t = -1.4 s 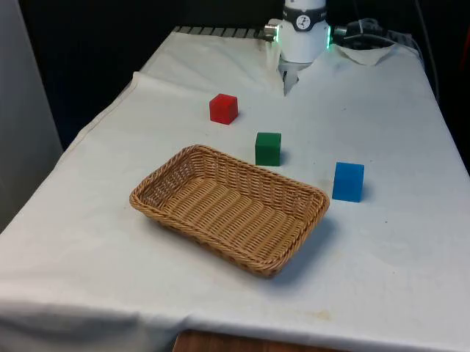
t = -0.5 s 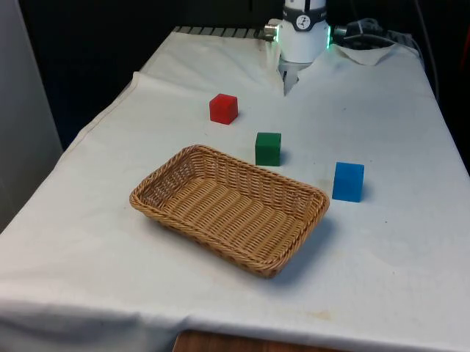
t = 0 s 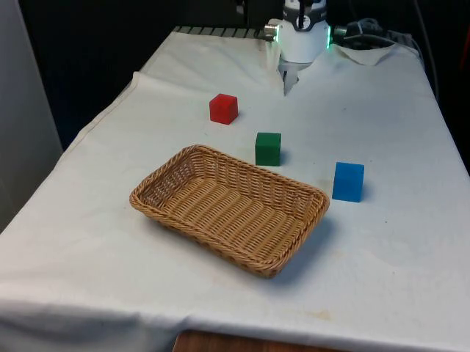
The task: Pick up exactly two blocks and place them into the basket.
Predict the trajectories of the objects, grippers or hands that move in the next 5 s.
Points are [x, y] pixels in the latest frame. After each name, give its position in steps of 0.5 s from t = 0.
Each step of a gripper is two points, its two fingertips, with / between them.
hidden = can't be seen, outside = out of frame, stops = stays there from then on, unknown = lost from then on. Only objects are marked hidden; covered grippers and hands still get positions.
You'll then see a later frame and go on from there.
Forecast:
green cube: [268, 149] [268, 149] [268, 149] [268, 149] [268, 149] [268, 149] [268, 149] [268, 149] [267, 149] [268, 139] [269, 128]
black two-finger gripper: [245, 24]/[300, 27] [246, 46]/[300, 49] [247, 69]/[299, 72] [248, 90]/[298, 93] [246, 108]/[295, 111] [244, 125]/[292, 128] [237, 135]/[284, 139] [239, 147]/[286, 150] [243, 150]/[281, 153] [247, 141]/[283, 143] [251, 132]/[284, 133]

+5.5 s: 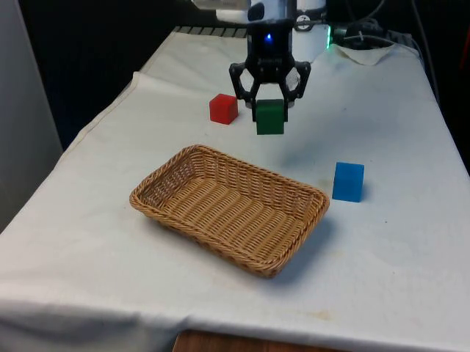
green cube: [269, 117] [273, 113] [277, 131] [271, 162] [265, 192] [261, 218] stops
black two-finger gripper: [254, 120]/[286, 120] [256, 118]/[290, 117] [259, 136]/[296, 136] [252, 164]/[290, 165] [246, 192]/[285, 194] [236, 213]/[284, 215] [229, 204]/[288, 206] [224, 171]/[284, 173] [214, 138]/[274, 140] [201, 109]/[259, 111] [188, 89]/[244, 91]

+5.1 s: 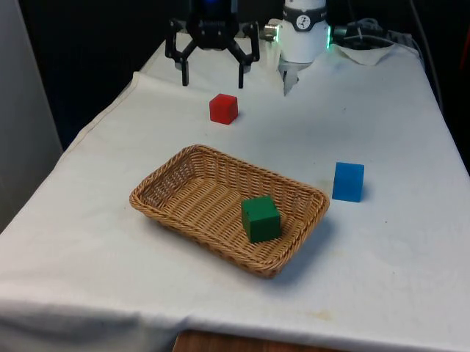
black two-finger gripper: [185, 85]/[241, 87] [175, 71]/[229, 73] [166, 56]/[217, 59] [160, 48]/[209, 51] [164, 56]/[210, 60] [167, 62]/[211, 65] [170, 62]/[213, 65] [185, 58]/[226, 58] [195, 65]/[234, 65] [201, 76]/[238, 79] [217, 81]/[255, 83]

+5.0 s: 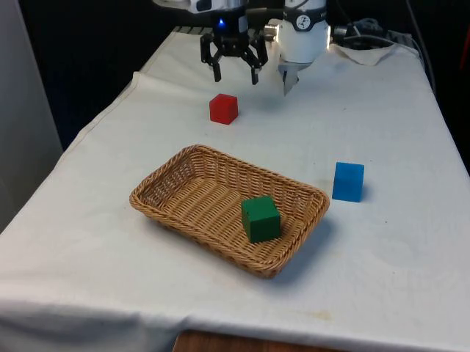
red cube: [223, 109] [223, 109] [223, 109] [225, 109] [226, 103] [226, 94] [226, 84] [228, 77] [229, 87] [222, 98] [216, 113]
black two-finger gripper: [217, 81]/[255, 83] [214, 91]/[252, 96] [209, 98]/[245, 105] [214, 102]/[239, 109] [216, 97]/[239, 103] [215, 89]/[239, 94] [214, 78]/[240, 81] [214, 71]/[242, 75] [215, 80]/[245, 85] [208, 90]/[239, 96] [201, 106]/[233, 112]

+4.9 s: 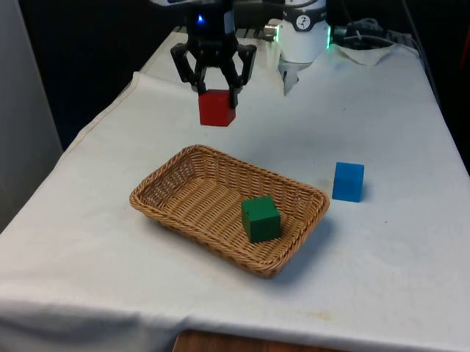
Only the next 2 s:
red cube: [217, 108] [211, 134] [216, 151] [220, 168] [225, 185]
black two-finger gripper: [202, 100]/[234, 106] [197, 127]/[228, 133] [195, 131]/[233, 136] [193, 136]/[238, 139] [192, 140]/[243, 142]

